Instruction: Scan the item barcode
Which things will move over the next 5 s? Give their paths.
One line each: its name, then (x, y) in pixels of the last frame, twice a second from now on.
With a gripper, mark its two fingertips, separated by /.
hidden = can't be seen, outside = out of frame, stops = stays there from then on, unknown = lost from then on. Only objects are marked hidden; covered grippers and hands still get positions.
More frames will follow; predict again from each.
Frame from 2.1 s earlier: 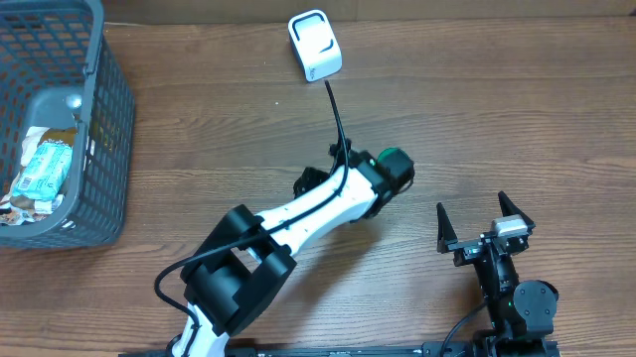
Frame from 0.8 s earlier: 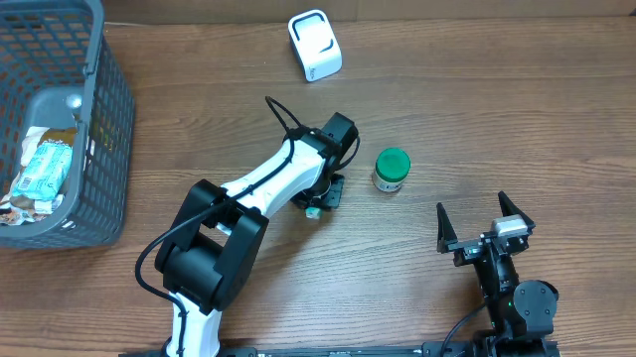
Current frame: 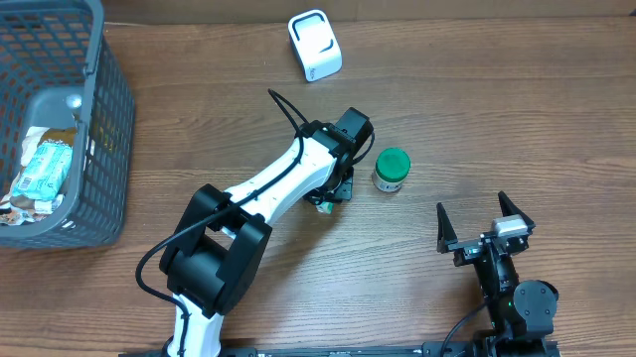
small teal box: (328, 193) (337, 187) (343, 183) stops
yellow bottle with silver cap: (90, 121) (90, 121) (90, 121) (90, 121) (90, 121) (90, 121) (90, 121) (90, 121) (90, 121) (74, 108) (59, 76)
robot's left gripper: (318, 193)/(329, 194) (329, 184)/(345, 184) (323, 158)/(351, 160) (255, 93)/(288, 94) (81, 66)/(141, 46) outside/(44, 36) outside/(41, 55) (41, 105)/(84, 88) (68, 118)/(97, 107) (74, 114)/(86, 109) outside

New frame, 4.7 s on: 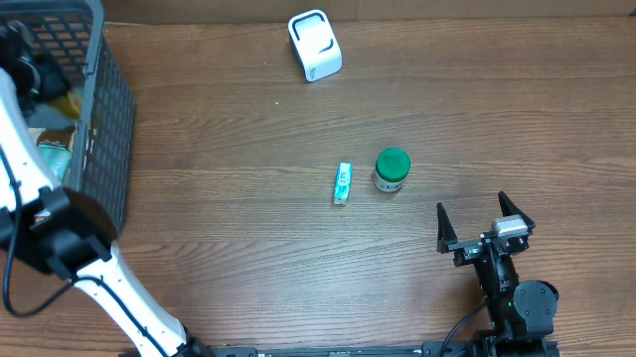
yellow bottle with silver cap: (63, 99) (56, 61) (118, 59) (224, 95) (317, 121) (345, 117) (361, 126) (366, 135) stops
robot's left gripper: (50, 94)/(63, 88) outside (88, 46)/(107, 42) (208, 74)/(224, 74) (320, 107)/(333, 110) (346, 95)/(359, 98) (361, 115)/(373, 118) (352, 116)/(380, 121) (346, 110)/(386, 116) (296, 76)/(343, 81) (235, 87)/(283, 91)

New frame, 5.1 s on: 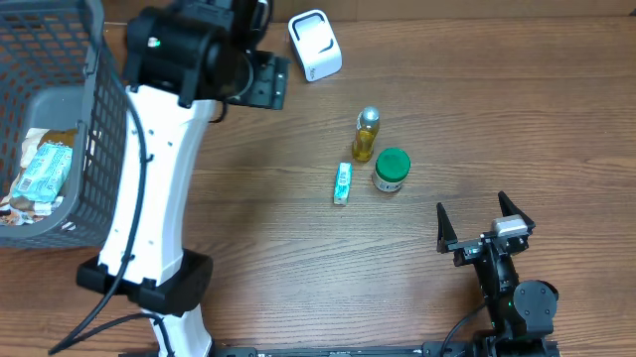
robot's left gripper: (219, 83)/(271, 87) (40, 92)/(114, 74) outside/(2, 106) outside/(34, 127) outside/(25, 115) (21, 175)/(71, 154) (28, 194)/(79, 178) (26, 198)/(78, 184) (24, 189)/(76, 173) (13, 172)/(67, 158) (15, 181)/(68, 170)

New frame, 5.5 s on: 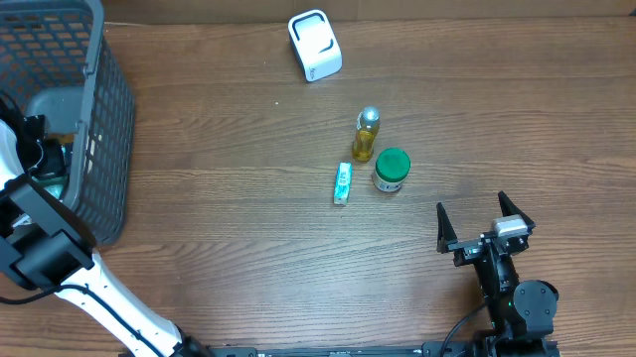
brown and white snack bag: (43, 182) (43, 182) (43, 182) (43, 182) (42, 183) (40, 185) (29, 161) (12, 121) (46, 90) (128, 88) (192, 105)
teal wipes packet: (50, 173) (50, 175) (50, 174) (50, 173) (47, 174) (41, 177) (26, 155) (4, 117) hidden hidden (167, 90)
robot's left gripper: (30, 184)/(80, 173) (32, 185)/(82, 176) (22, 170)/(72, 162) (36, 175)/(84, 173) (30, 180)/(79, 178) (33, 184)/(69, 183) (51, 180)/(54, 180) (2, 113)/(6, 111) outside (77, 62)/(81, 60) (218, 115)/(222, 115)

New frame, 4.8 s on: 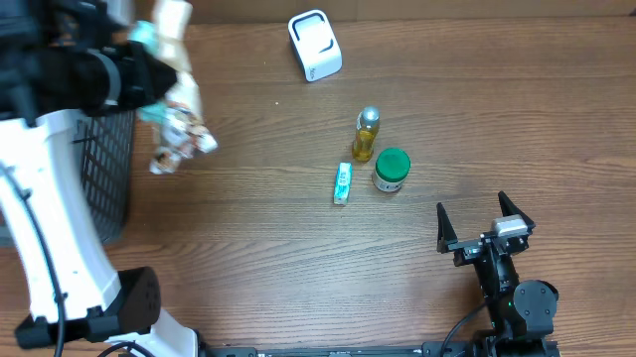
brown and white snack bag: (177, 87) (214, 132) (251, 176) (281, 211) (281, 211) (281, 211) (277, 213) (274, 214) (274, 214) (273, 215) (269, 218)
teal wipes packet: (148, 72) (195, 117) (242, 161) (280, 196) (281, 195) (282, 194) (280, 198) stops
robot's left gripper: (171, 85)/(175, 83) (244, 146)/(248, 145) (266, 184)/(269, 184) (264, 198)/(292, 198) (264, 182)/(304, 182) (276, 198)/(282, 198) (269, 208)/(287, 208) (268, 203)/(283, 202) (265, 214)/(277, 214) (258, 220)/(275, 220) (258, 199)/(282, 199)

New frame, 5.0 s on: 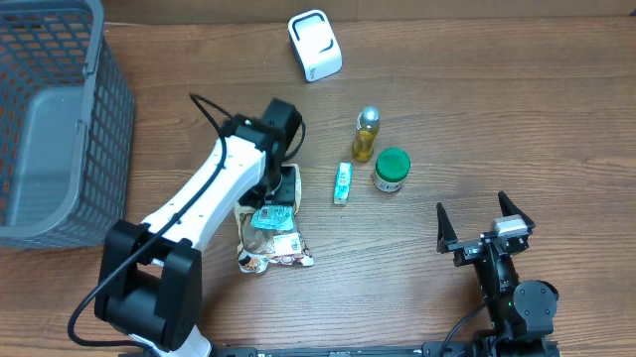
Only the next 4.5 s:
robot's left gripper: (258, 199)/(282, 199) (242, 194)/(263, 191) (213, 194)/(234, 187) (165, 194)/(212, 178) stops

